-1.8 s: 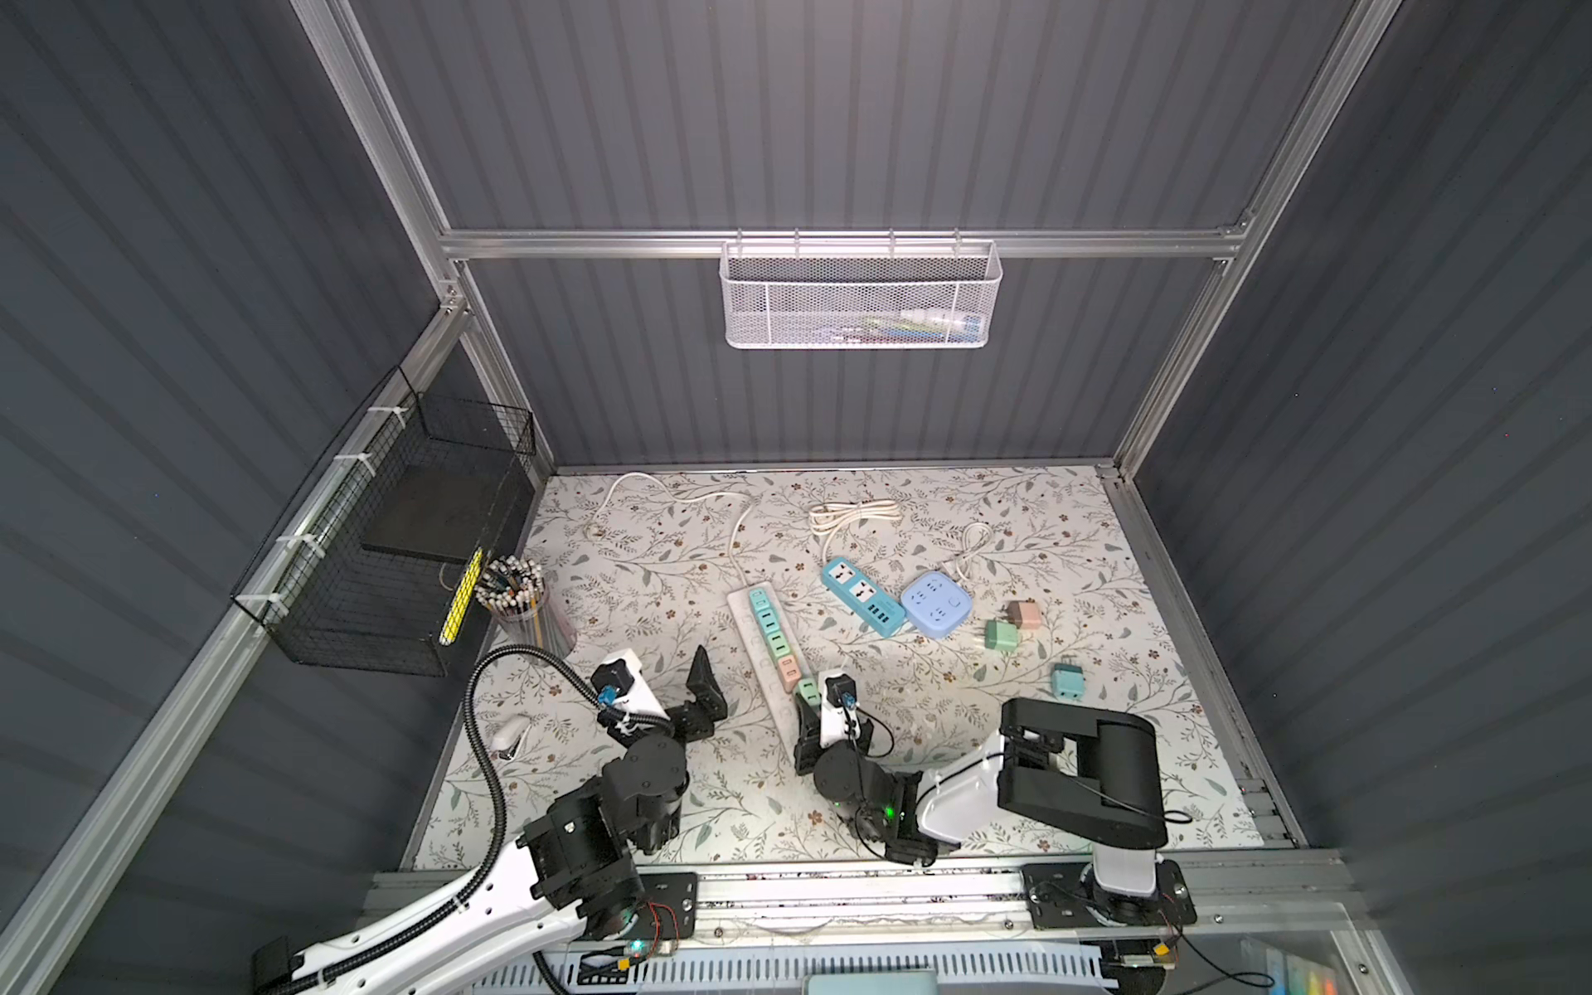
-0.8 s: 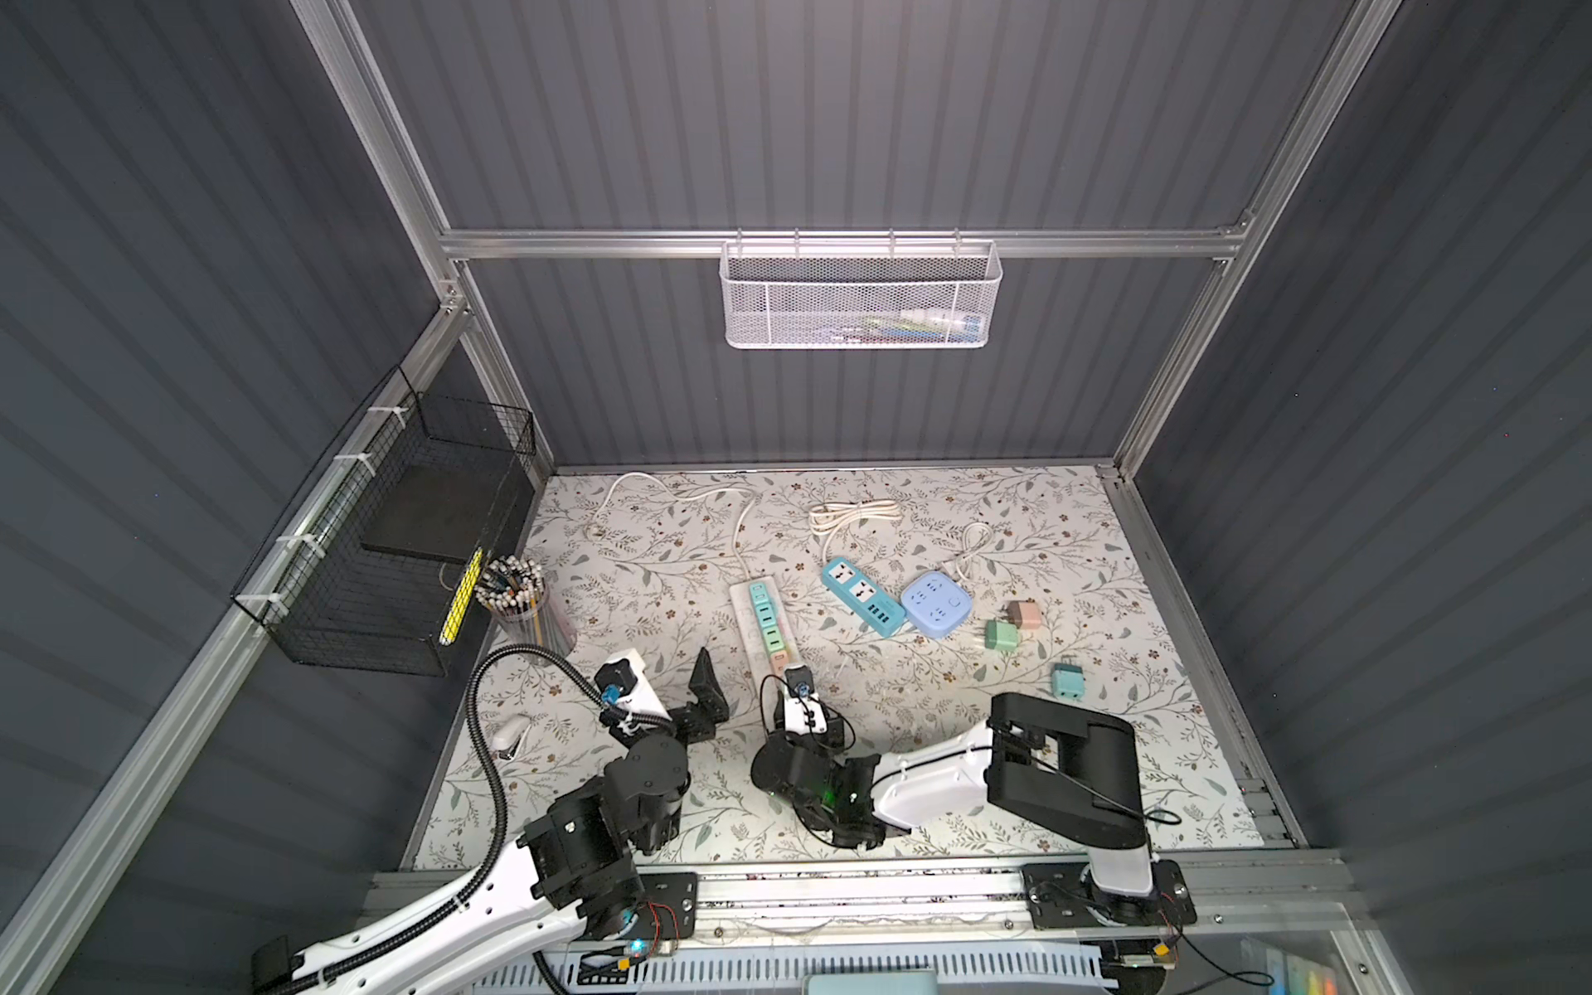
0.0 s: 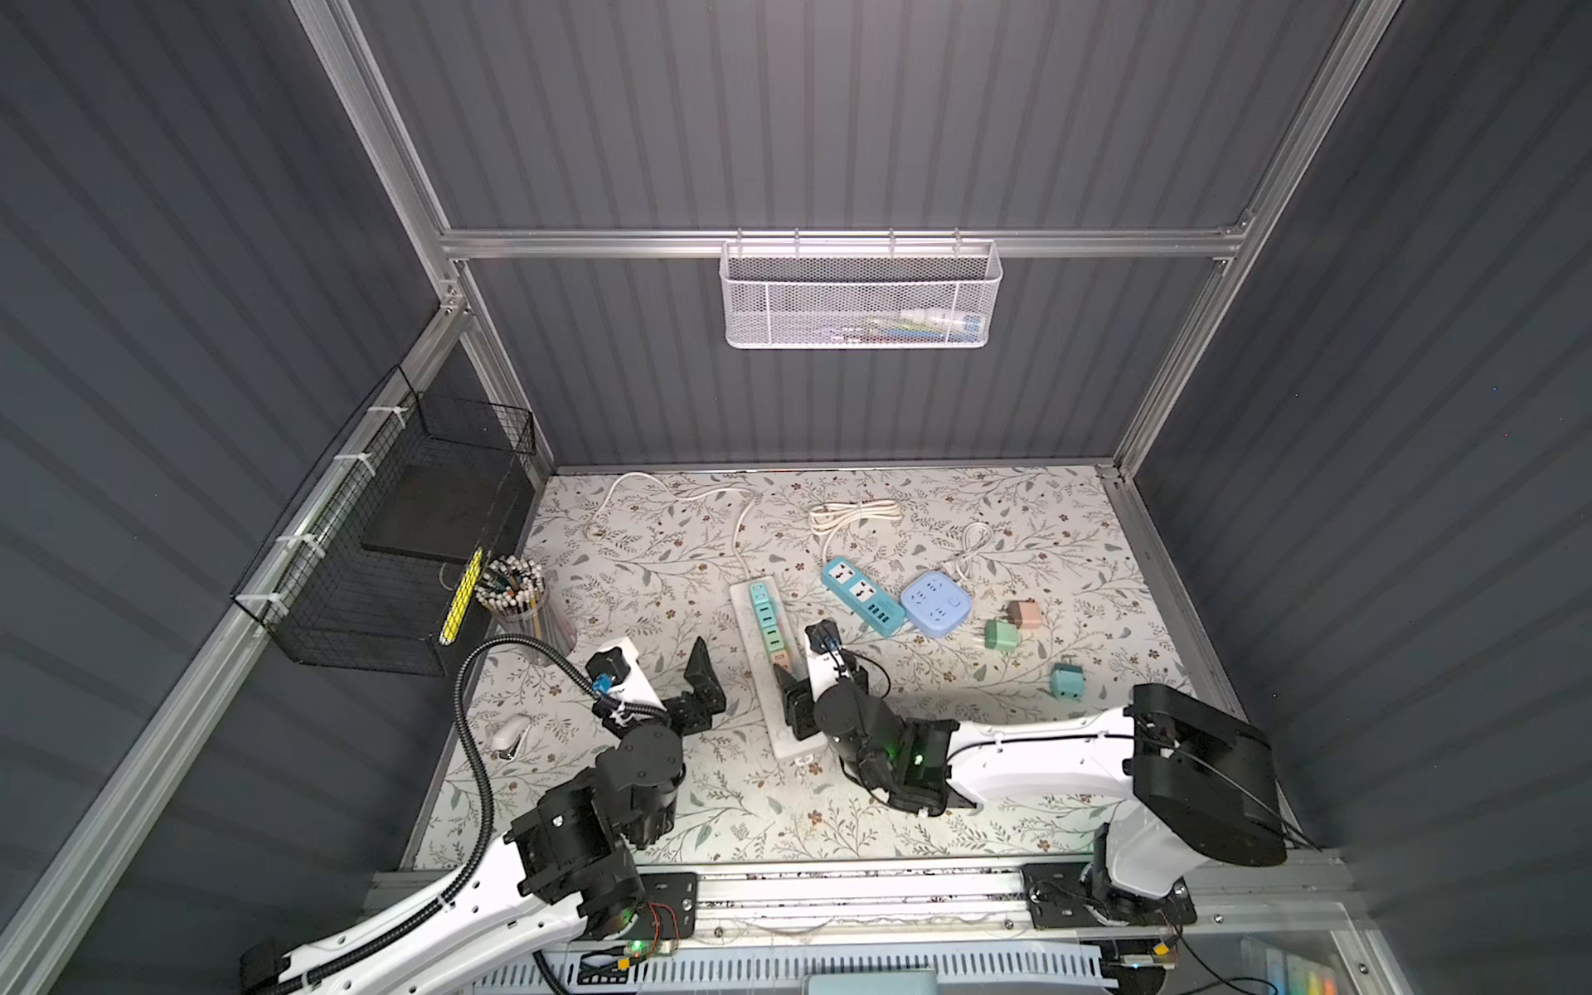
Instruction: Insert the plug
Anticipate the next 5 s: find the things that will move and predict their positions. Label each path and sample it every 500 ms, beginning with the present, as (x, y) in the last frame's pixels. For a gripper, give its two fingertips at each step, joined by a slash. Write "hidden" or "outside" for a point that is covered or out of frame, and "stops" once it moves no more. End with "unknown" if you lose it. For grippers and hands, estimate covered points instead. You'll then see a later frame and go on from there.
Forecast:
white power strip: (774, 669) (774, 669) (774, 669) (774, 669) (774, 669) (774, 669) (774, 669) (771, 661) (753, 611) stops
light green plug: (789, 692) (789, 692) hidden hidden (789, 692) (789, 692) (789, 692) (786, 684) (766, 633) (749, 627) (749, 627)
robot's left gripper: (639, 659)/(703, 642) (644, 659)/(708, 643) (643, 660)/(708, 645) (638, 662)/(703, 646) (638, 662)/(702, 646) (642, 662)/(706, 647) (644, 647)/(711, 632) (657, 642)/(724, 629) (650, 637)/(718, 622) (663, 617)/(739, 607) (722, 533)/(789, 528)
robot's right gripper: (775, 666)/(811, 650) (796, 672)/(814, 665) (780, 697)/(798, 688) (778, 690)/(792, 684) (782, 690)/(796, 686) (784, 689)/(799, 684) (797, 704)/(831, 689) (809, 766)/(836, 750) (773, 689)/(797, 677) (780, 669)/(814, 648) (839, 602)/(883, 585)

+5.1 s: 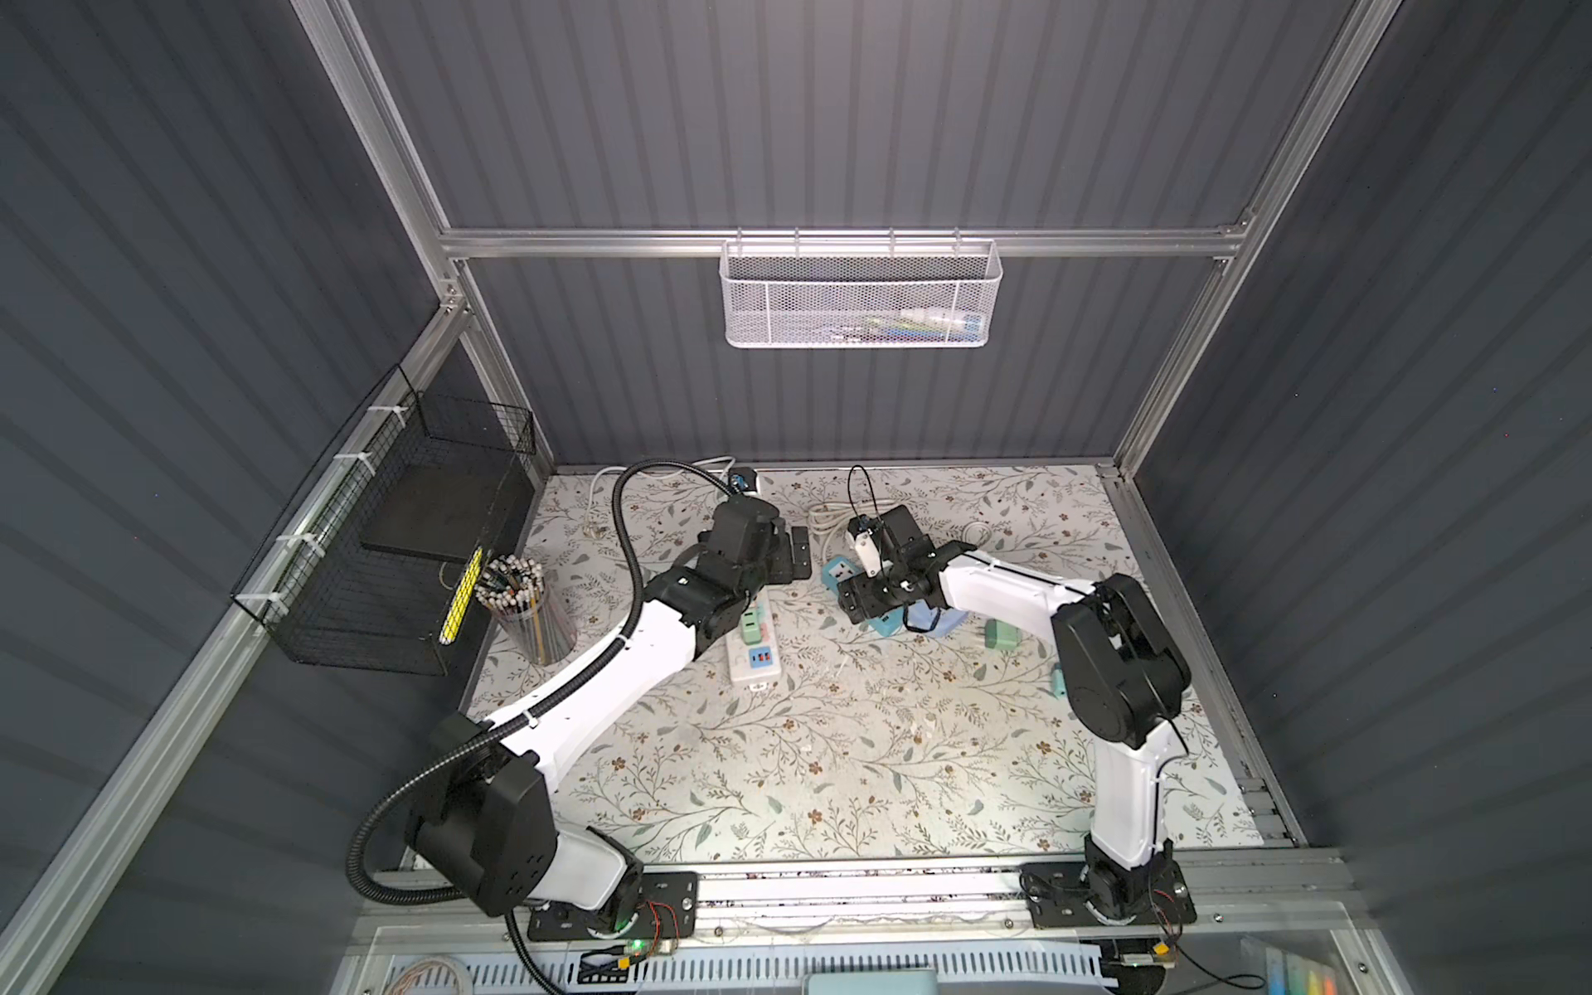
blue power strip: (863, 595) (857, 611) (842, 668) stops
light green plug: (1000, 634) hidden (1000, 634) (1000, 634) (1000, 634) hidden hidden hidden (918, 721) hidden hidden
coiled white cable: (856, 515) (860, 519) (853, 562) stops
robot's left gripper: (737, 538)/(802, 535) (746, 544)/(810, 543) (745, 550)/(809, 550) (752, 549)/(814, 550) (765, 555)/(823, 557) (770, 555)/(826, 557) (773, 557)/(828, 559) (808, 577)/(855, 587) (846, 611)/(888, 643) (899, 712)/(920, 762) (907, 707)/(925, 745)
robot's right gripper: (839, 606)/(882, 588) (848, 616)/(873, 606) (821, 692)/(858, 682) (902, 622)/(951, 622) (982, 629)/(1019, 634) (984, 632)/(1012, 636) (957, 639)/(984, 640) (900, 729)/(934, 716) (941, 669)/(986, 663) (1007, 656)/(1054, 667) (1003, 658)/(1049, 669)

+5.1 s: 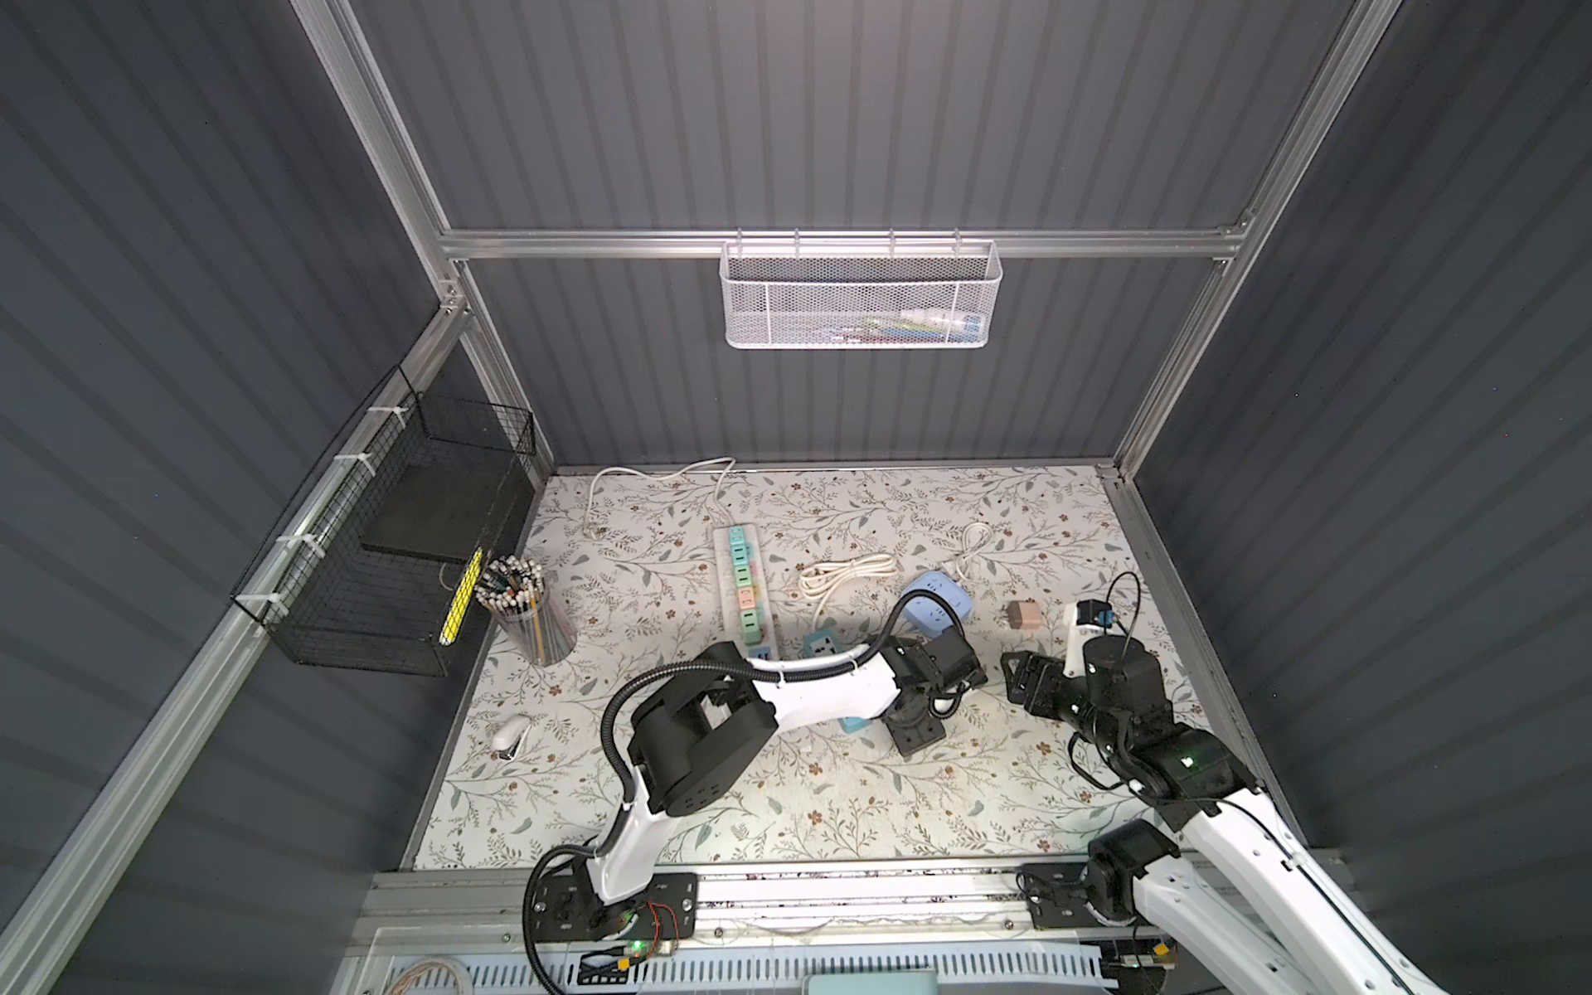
robot's left gripper: (905, 707)/(923, 741) (900, 683)/(917, 707) (861, 663)/(882, 685) (865, 658)/(886, 681) (862, 661)/(884, 684) (799, 633)/(862, 670) (688, 671)/(754, 653) (661, 691)/(725, 665) (645, 686)/(711, 659) (644, 685)/(710, 658) (658, 680)/(725, 658)
robot's right gripper: (1004, 658)/(1050, 669) (993, 665)/(1029, 673) (926, 656)/(949, 653) (869, 667)/(890, 658) (861, 666)/(875, 660) (867, 649)/(880, 643) (844, 641)/(858, 635) (823, 628)/(837, 621) (823, 635)/(838, 628) (821, 635)/(836, 629) (815, 652)/(846, 639)

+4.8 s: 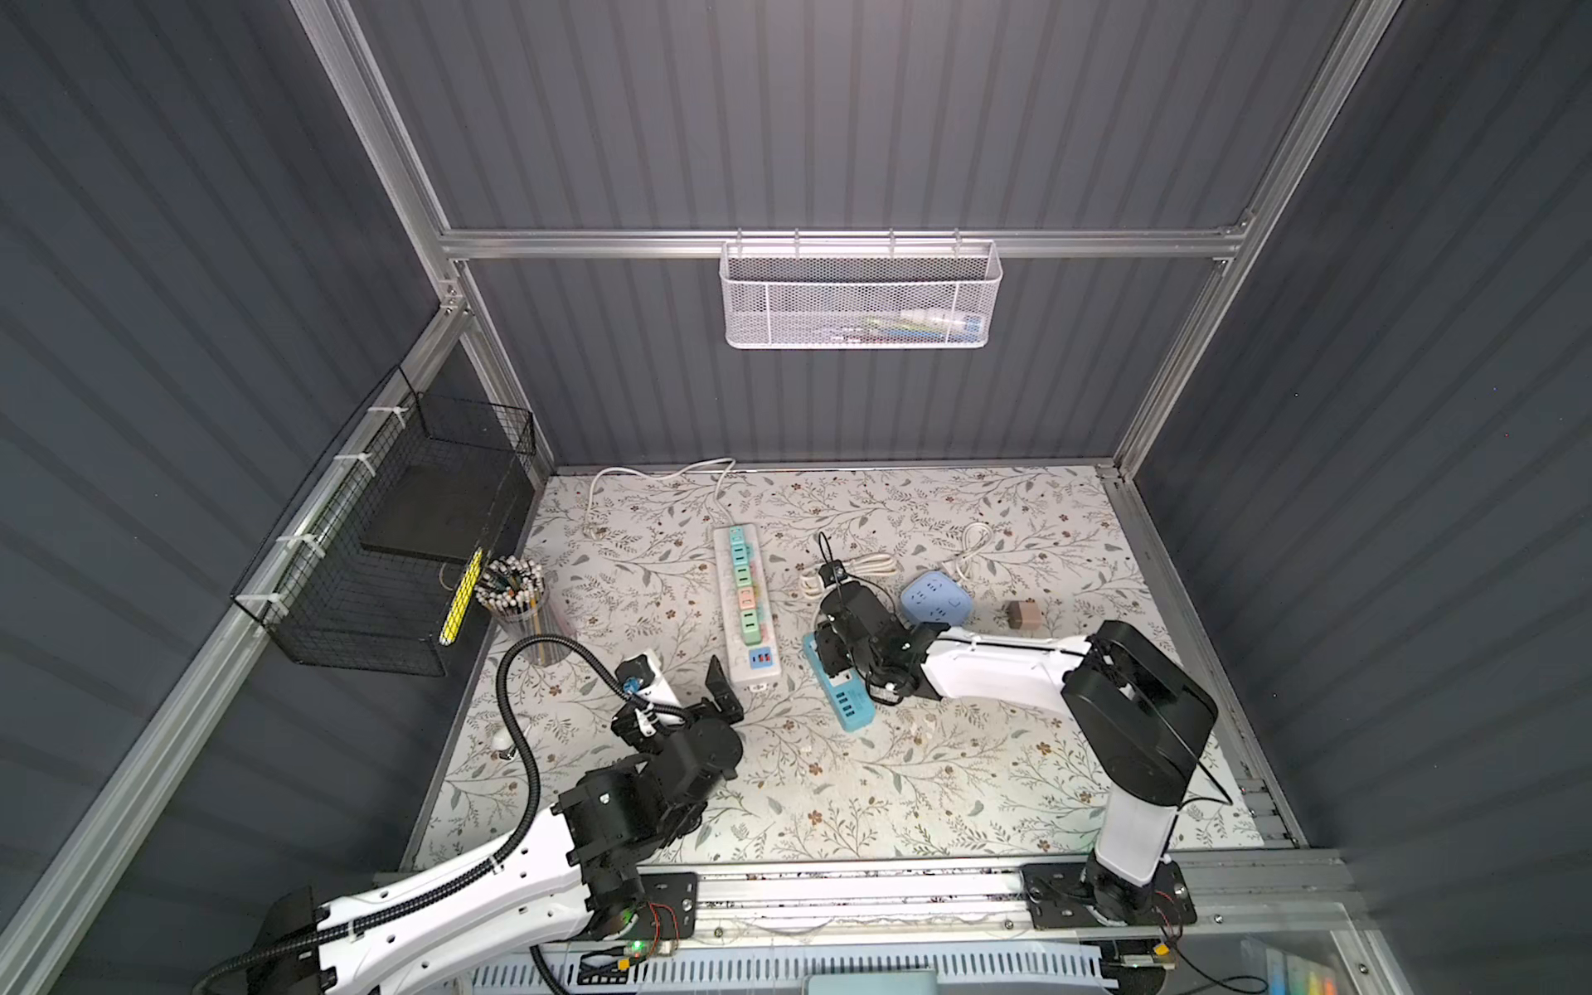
teal plug: hidden hidden (1065, 679) (1064, 679) (1058, 679) (1053, 675) hidden hidden hidden (933, 711) (933, 709)
robot's left gripper: (649, 685)/(716, 660) (680, 661)/(750, 650) (750, 646)/(818, 655) (783, 642)/(849, 656) (772, 646)/(839, 660) (756, 640)/(824, 654) (749, 639)/(818, 653) (759, 628)/(829, 644) (768, 630)/(837, 647) (784, 616)/(853, 635) (820, 614)/(887, 638)
robot's right gripper: (818, 635)/(835, 628) (837, 599)/(875, 587) (1038, 638)/(1089, 661) (1052, 662)/(1098, 691) (1043, 667)/(1073, 684) (1036, 662)/(1064, 678) (988, 658)/(1013, 665) (911, 743)/(937, 737) (902, 746)/(948, 739) (933, 738)/(982, 737) (952, 713)/(1001, 719)

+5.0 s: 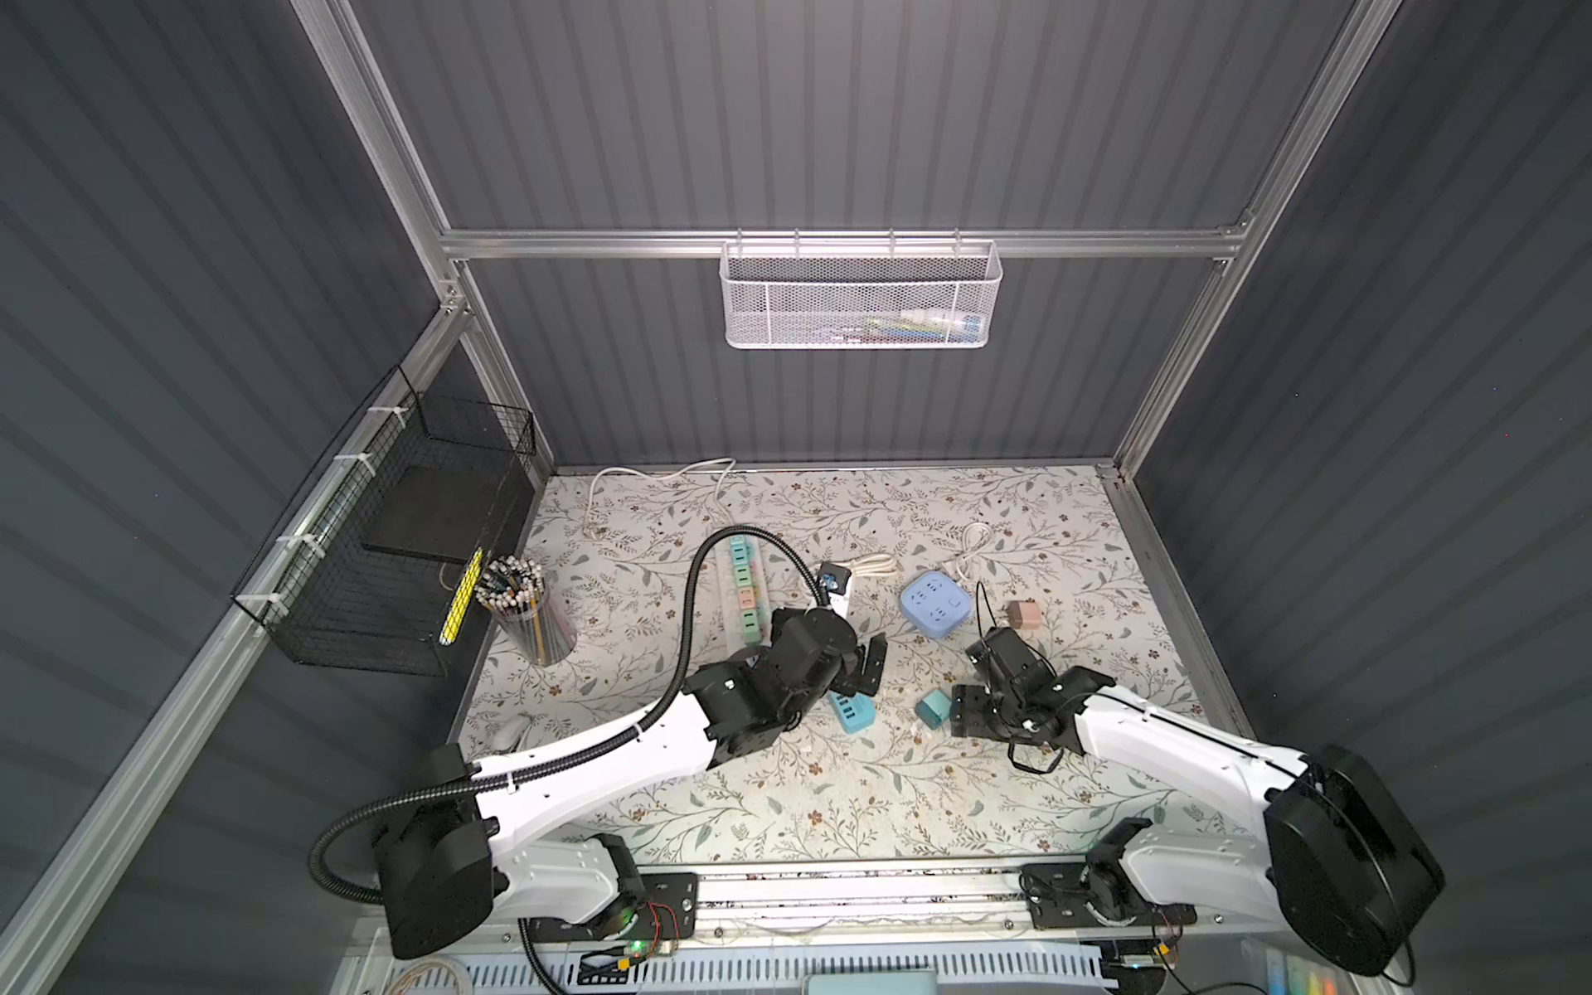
teal plug: (933, 709) hidden hidden hidden hidden (918, 689) (921, 684) (905, 680) (883, 677) hidden hidden
robot's left gripper: (816, 615)/(883, 638) (887, 658)/(934, 698) (916, 689)/(951, 728) (923, 703)/(940, 722) (899, 691)/(918, 712) (904, 681)/(925, 703) (907, 678)/(927, 701) (839, 652)/(889, 686) (660, 676)/(722, 653) stops
robot's right gripper: (952, 715)/(1001, 721) (993, 672)/(1046, 688) (1006, 682)/(1058, 700) (1006, 683)/(1057, 700) (996, 684)/(1026, 692) (933, 680)/(954, 680) (909, 680)/(923, 679) (904, 671)/(915, 669) (860, 666)/(874, 662) (842, 657)/(857, 653) (840, 659)/(855, 655)

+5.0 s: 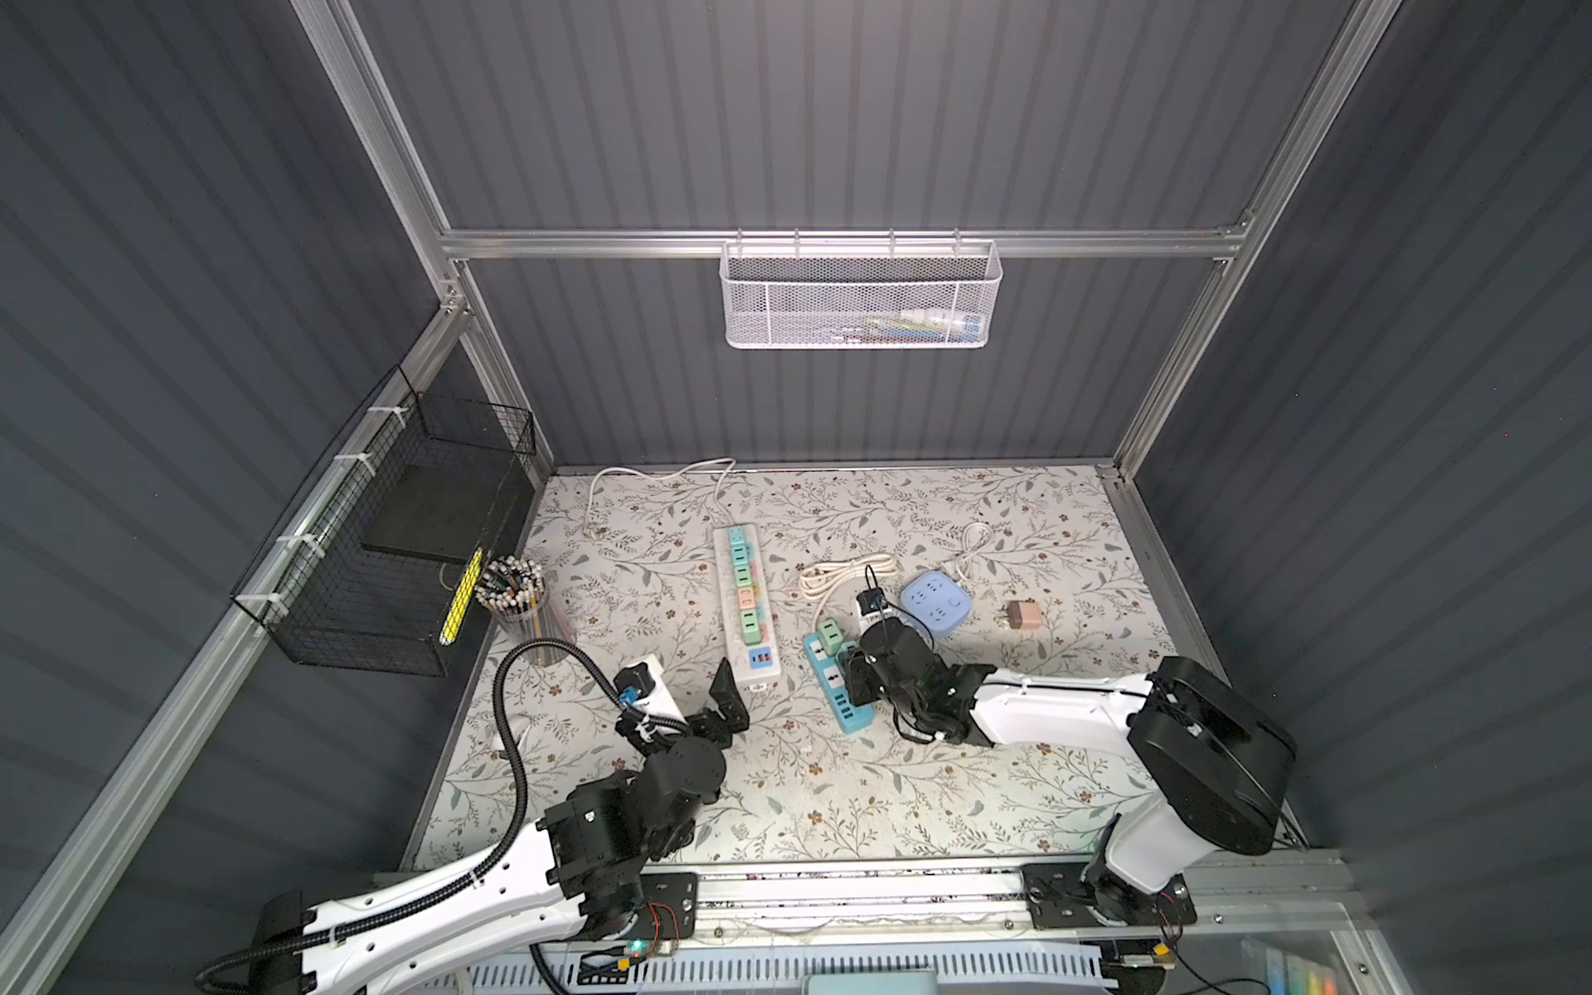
blue power strip: (838, 679) (838, 679) (831, 672) (812, 643) (805, 629) stops
light green plug: (831, 637) (831, 637) (823, 629) (806, 602) (800, 590) stops
robot's left gripper: (661, 682)/(727, 663) (659, 680)/(725, 661) (660, 678)/(727, 660) (659, 673)/(725, 654) (659, 672)/(727, 654) (678, 668)/(748, 654) (682, 666)/(751, 653) (704, 657)/(776, 650) (724, 652)/(795, 650) stops
robot's right gripper: (840, 659)/(855, 655) (836, 664)/(853, 658) (832, 662)/(848, 657) (804, 625)/(819, 620) (801, 636)/(833, 624) (821, 599)/(860, 587) (807, 614)/(844, 603) (886, 569)/(938, 567) (916, 590)/(965, 598) (897, 612)/(941, 621) (895, 615)/(946, 621)

